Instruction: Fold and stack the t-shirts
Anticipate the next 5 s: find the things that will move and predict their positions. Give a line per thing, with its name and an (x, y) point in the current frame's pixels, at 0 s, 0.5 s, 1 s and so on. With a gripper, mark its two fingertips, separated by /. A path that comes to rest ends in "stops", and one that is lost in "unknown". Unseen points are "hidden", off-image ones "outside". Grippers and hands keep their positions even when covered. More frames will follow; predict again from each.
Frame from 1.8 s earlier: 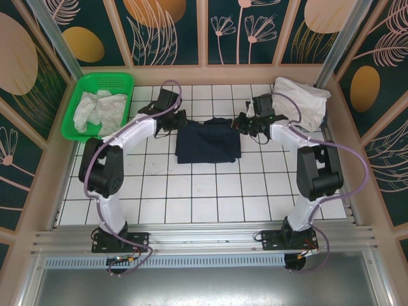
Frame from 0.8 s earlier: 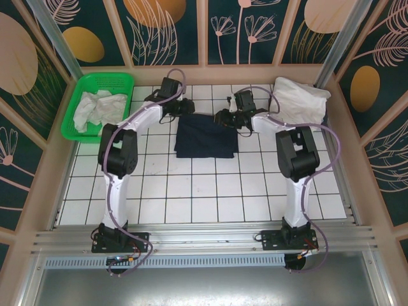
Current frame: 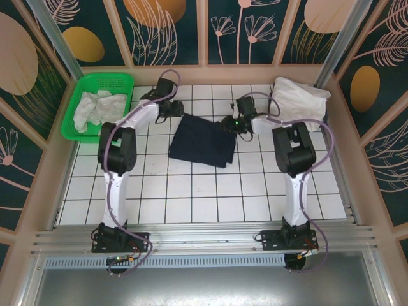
folded navy t-shirt: (203, 141) (204, 163) (209, 159) (208, 159) (204, 158) stops
left gripper: (183, 110)/(182, 115) (202, 136)/(201, 142) (228, 133)/(226, 138) (212, 133)/(211, 139) (196, 144)/(195, 150) (199, 144)/(198, 149) stops
right gripper: (222, 126)/(222, 129) (227, 159)/(228, 164) (228, 146)/(228, 150) (219, 152)/(220, 157) (212, 150)/(213, 156) stops

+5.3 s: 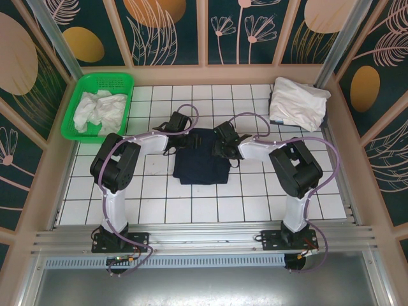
folded navy t-shirt: (203, 156) (213, 150) (230, 139) (269, 109) (290, 93) (293, 92) (297, 100) stops
left gripper: (201, 142)/(200, 147) (196, 136)/(195, 142) (191, 132)/(191, 137) (184, 133)/(184, 138) (182, 134)/(181, 139) (182, 134)/(182, 139) (184, 133)/(183, 139) (185, 132)/(184, 137) stops
right gripper: (214, 150)/(215, 155) (221, 142)/(222, 146) (232, 130)/(233, 134) (260, 102)/(262, 106) (281, 87)/(282, 91) (292, 87)/(294, 91) (303, 93)/(304, 97) (304, 96)/(305, 100) (307, 95)/(307, 99) (309, 93)/(309, 98) (311, 91)/(311, 96)

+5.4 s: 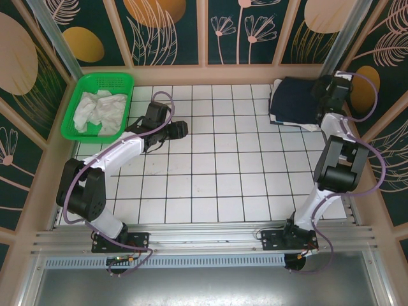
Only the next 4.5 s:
left gripper: (187, 131)/(186, 136) (187, 130)/(186, 136) (187, 130)/(186, 136) (188, 129)/(186, 135) (187, 129)/(186, 135) (186, 130)/(184, 136) (188, 131)/(187, 136) (164, 131)/(163, 136) (150, 133)/(133, 140) (136, 136)/(103, 143)
right gripper: (313, 90)/(312, 96) (309, 89)/(308, 94) (305, 88)/(306, 94) (299, 86)/(301, 93) (293, 87)/(295, 96) (289, 92)/(293, 102) (282, 103)/(284, 110) (270, 122)/(270, 133) (273, 130)/(288, 134) (277, 138)/(305, 135)

